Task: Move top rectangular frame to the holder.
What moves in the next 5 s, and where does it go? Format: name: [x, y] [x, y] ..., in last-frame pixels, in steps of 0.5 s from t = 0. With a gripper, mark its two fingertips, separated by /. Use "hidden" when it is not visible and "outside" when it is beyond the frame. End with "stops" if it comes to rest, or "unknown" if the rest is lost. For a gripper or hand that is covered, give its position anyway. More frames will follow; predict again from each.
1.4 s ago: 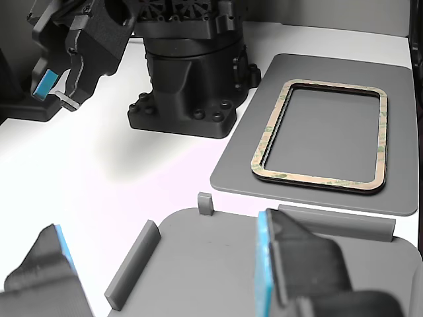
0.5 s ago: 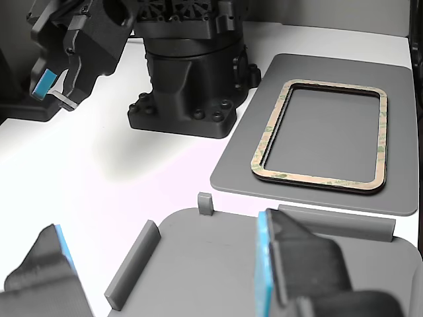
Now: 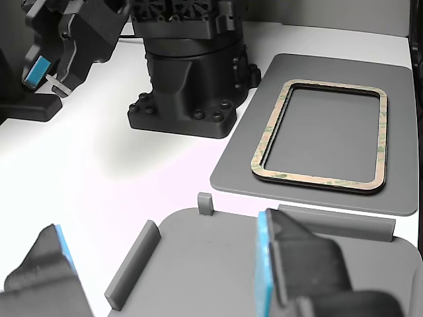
rectangular frame with tan adhesive backing: [327, 131] [327, 131] [327, 131] [327, 131] [327, 131] [327, 131] [327, 131] [327, 131] [327, 130] [327, 130] [336, 115]
left gripper: [29, 86]/[61, 95] [112, 84]/[149, 88] [195, 83]/[237, 81] [252, 104]/[287, 95] [290, 142]/[313, 123] [328, 179]/[339, 151] [334, 191]/[342, 162] [333, 193]/[340, 168] [333, 191]/[338, 173] [332, 189]/[336, 178] [319, 164]/[326, 156]

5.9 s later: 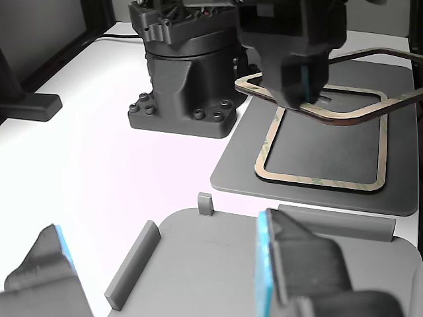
rectangular frame with tan adhesive backing: [357, 83] [315, 174] [279, 251] [272, 271] [272, 277] [271, 284] [272, 286] [272, 289] stops
left gripper: [290, 109]/[305, 105] [188, 177]/[205, 179] [108, 236]/[125, 242] [111, 260]/[129, 265] [114, 267]/[132, 272] [117, 274]/[134, 279] [99, 259]/[130, 274] [80, 243]/[126, 269] [58, 211]/[111, 243] [22, 111]/[55, 135] [10, 66]/[34, 83]

